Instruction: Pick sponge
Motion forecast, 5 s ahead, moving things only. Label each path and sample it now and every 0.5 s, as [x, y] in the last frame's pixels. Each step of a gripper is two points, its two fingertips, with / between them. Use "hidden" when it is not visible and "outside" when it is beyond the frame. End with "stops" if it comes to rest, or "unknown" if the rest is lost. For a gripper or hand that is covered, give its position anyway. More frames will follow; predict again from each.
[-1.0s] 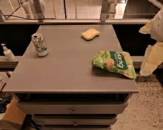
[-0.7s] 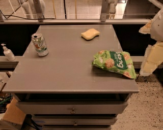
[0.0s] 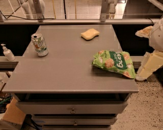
robot gripper with yellow fingers: [138, 79]/[136, 34] [120, 67]/[122, 26] [105, 51]/[111, 14] [99, 47]/[105, 15] [93, 43]/[99, 15] [91, 43]/[98, 19] [90, 42]/[96, 22] [89, 44]/[95, 24] [87, 43]/[93, 26] [89, 40]/[91, 31] [91, 40]/[92, 32]

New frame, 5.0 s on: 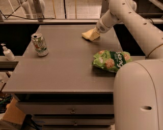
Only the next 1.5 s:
yellow sponge: [91, 35] [95, 36] [97, 34] [97, 32]
robot gripper with yellow fingers: [91, 40]/[92, 32] [94, 40]/[95, 33] [95, 36]/[96, 31] [96, 34]/[97, 29]

